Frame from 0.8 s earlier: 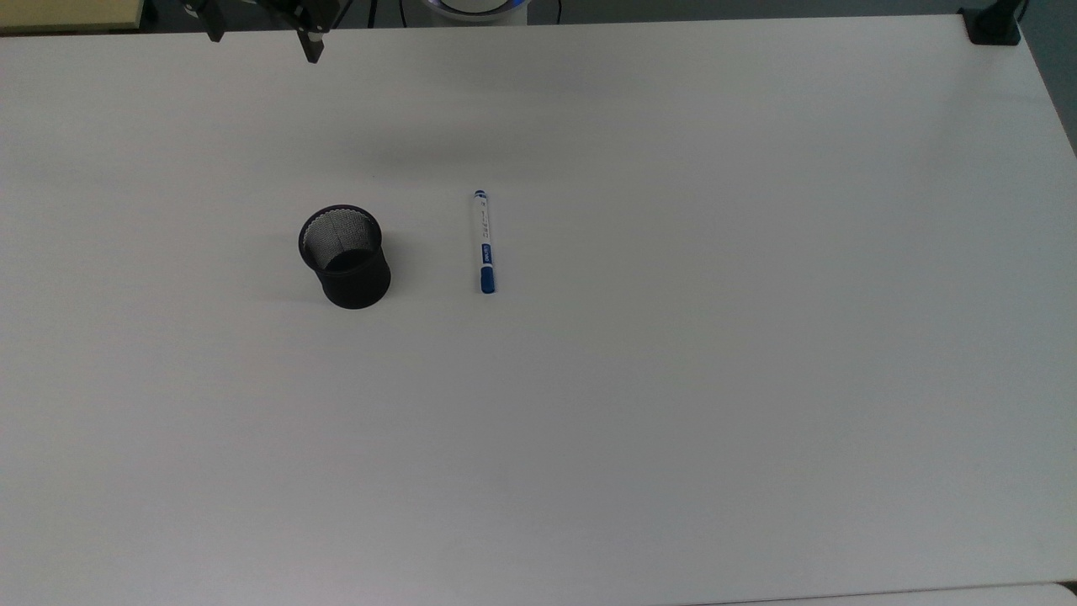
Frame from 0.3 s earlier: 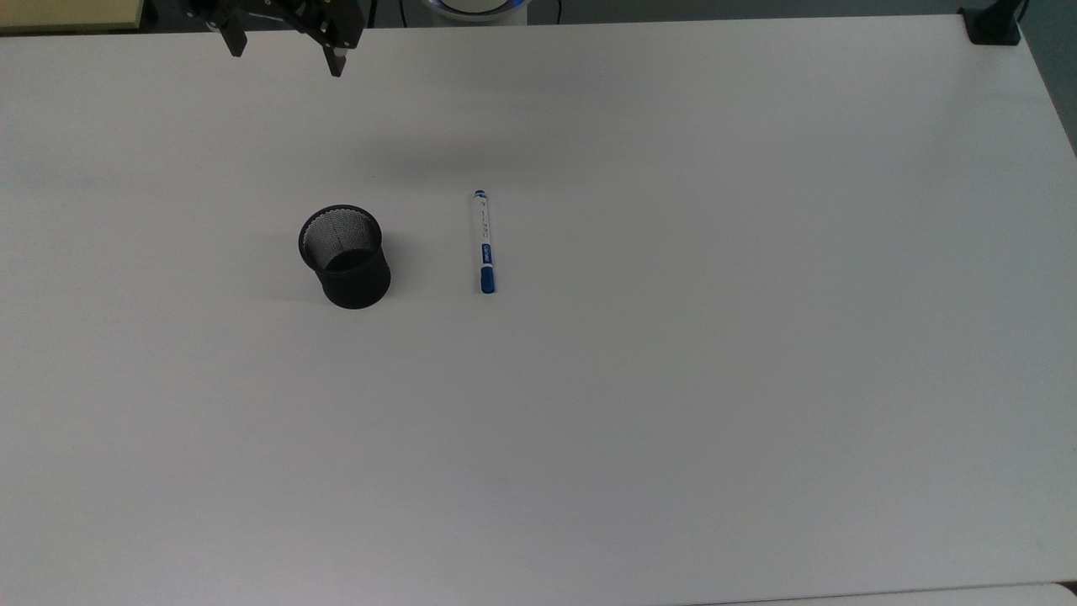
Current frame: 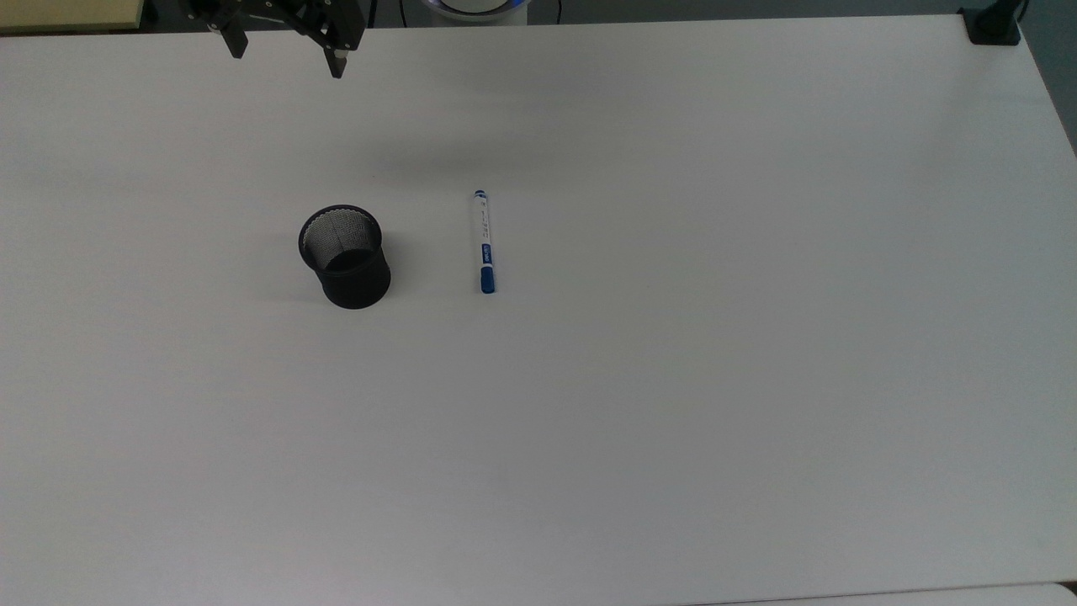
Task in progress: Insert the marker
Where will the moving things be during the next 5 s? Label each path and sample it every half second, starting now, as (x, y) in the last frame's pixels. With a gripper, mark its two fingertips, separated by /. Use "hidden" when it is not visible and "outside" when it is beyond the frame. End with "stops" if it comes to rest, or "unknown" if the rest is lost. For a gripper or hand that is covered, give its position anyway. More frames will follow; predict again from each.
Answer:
blue and white marker: (485, 242) (485, 242) (485, 242) (485, 242) (485, 242) (485, 242) (482, 243) (479, 244) (448, 214) (358, 193) (307, 222)
gripper: (247, 52)/(336, 70) (249, 71)/(337, 89) (258, 121)/(345, 137) (324, 183)/(407, 189) (411, 231)/(487, 227) (460, 250)/(507, 244) (469, 266)/(501, 262) (479, 266)/(491, 265) (466, 249)/(480, 249) (333, 205)/(350, 207) (282, 232)/(296, 235)

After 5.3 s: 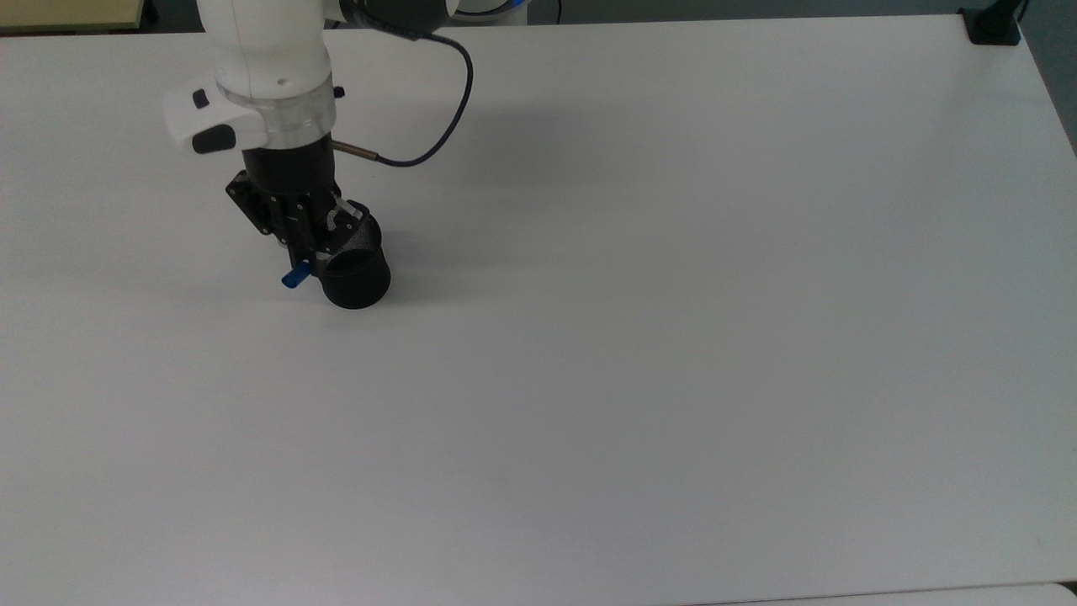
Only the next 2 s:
gripper: (303, 262)/(317, 267) (305, 277)/(321, 282) (299, 240)/(351, 257) (335, 109)/(418, 127) (337, 96)/(424, 109)

